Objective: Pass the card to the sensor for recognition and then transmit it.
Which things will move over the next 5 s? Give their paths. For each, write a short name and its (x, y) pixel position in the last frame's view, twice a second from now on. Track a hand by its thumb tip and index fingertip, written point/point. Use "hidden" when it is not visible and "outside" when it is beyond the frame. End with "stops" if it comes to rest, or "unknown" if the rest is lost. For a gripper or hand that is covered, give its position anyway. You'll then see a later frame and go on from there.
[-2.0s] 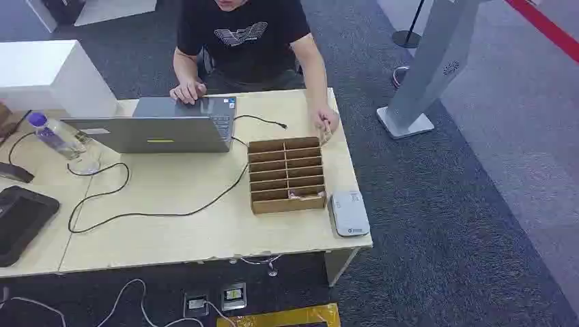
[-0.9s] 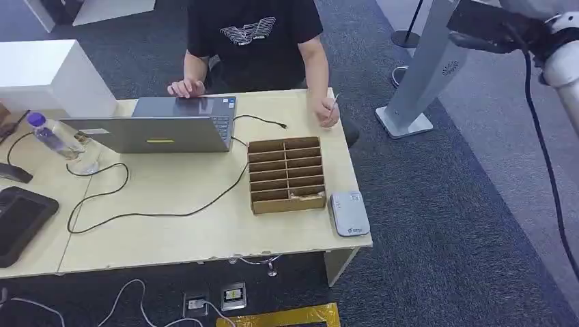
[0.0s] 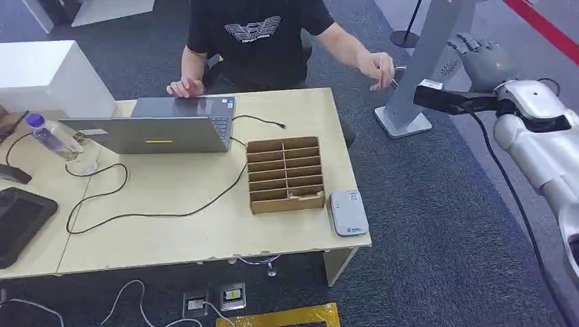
yellow patterned card: (391, 79) (415, 108) (413, 110) (415, 109) (412, 125) (398, 161) (381, 187) (367, 202) (357, 208) (352, 212) (352, 214)
human hand on the right: (381, 79)/(390, 82) (402, 107)/(415, 106) (400, 112)/(415, 111) (402, 107)/(413, 105) (298, 120)/(303, 128) (268, 108)/(270, 121) (263, 109)/(265, 117) (264, 109)/(266, 116) (265, 115)/(268, 124) stops
robot hand: (444, 80)/(448, 42) (425, 110)/(425, 80) (414, 108)/(417, 77) (413, 109)/(413, 102) (414, 127)/(413, 121) (401, 163)/(401, 157) (384, 190)/(383, 183) (370, 204)/(369, 198) (359, 210)/(357, 205) (354, 214)/(352, 208) (354, 216)/(352, 210)

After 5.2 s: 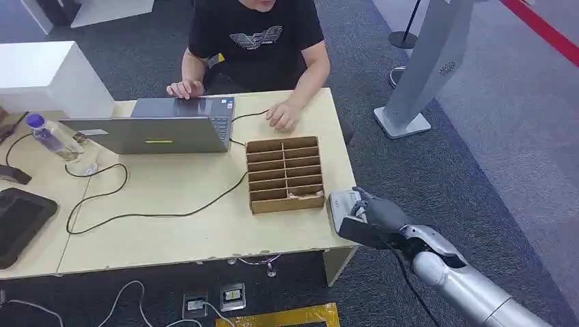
yellow patterned card: (352, 215) (351, 216) (358, 160) (342, 118) (325, 109) (316, 106) (295, 112) (290, 124) stops
human hand on the left: (198, 86)/(190, 93) (198, 86)/(190, 93) (198, 86)/(190, 93) (198, 85)/(189, 92) (198, 85)/(189, 91) (198, 85)/(188, 91) (199, 86)/(190, 93) (200, 87)/(193, 95) (206, 87)/(201, 95) (225, 86)/(223, 93) (243, 85)/(244, 92)
human hand on the right: (268, 115)/(271, 125) (269, 112)/(271, 120) (273, 101)/(275, 112) (302, 93)/(312, 102) (318, 97)/(331, 102) (311, 103)/(316, 107) (294, 106)/(293, 115) (287, 120)/(291, 131) (281, 122)/(289, 131) outside outside
robot hand: (354, 217)/(352, 211) (353, 218)/(351, 212) (358, 163)/(355, 156) (344, 121)/(340, 115) (330, 112)/(326, 106) (328, 113)/(325, 100) (335, 120)/(337, 87) (355, 136)/(359, 102) (369, 170)/(372, 131) (350, 194)/(352, 148) (330, 218)/(332, 165)

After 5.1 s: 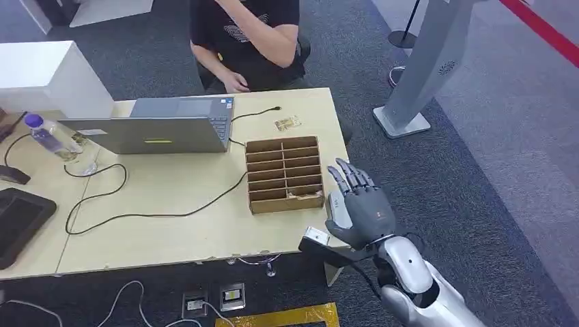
human hand on the right: outside outside outside outside outside (179, 1)/(171, 3) (239, 74)/(243, 79) (284, 119)/(292, 128) stops
robot hand: (327, 223)/(328, 168) (318, 226)/(316, 172) (314, 221)/(313, 168) (314, 216)/(314, 164) (316, 218)/(315, 168) (311, 220)/(308, 170) (307, 220)/(302, 172) (305, 217)/(299, 171) (305, 216)/(299, 170) (305, 213)/(299, 176) (304, 208)/(300, 186)

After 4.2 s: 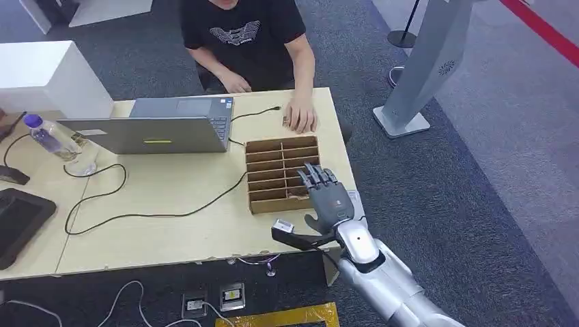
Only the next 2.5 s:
pale key card: (304, 194) (305, 196) (306, 198) (312, 179) (336, 78) (332, 69)
human hand on the right: (286, 117)/(292, 128) (286, 118)/(292, 128) (285, 119)/(292, 128) (284, 119)/(292, 127) (286, 87)/(300, 98) (312, 66)/(326, 70)
robot hand: (306, 216)/(299, 171) (305, 211)/(299, 180) (304, 205)/(300, 189) (308, 181)/(305, 172) (336, 80)/(335, 70) (334, 72)/(333, 62)

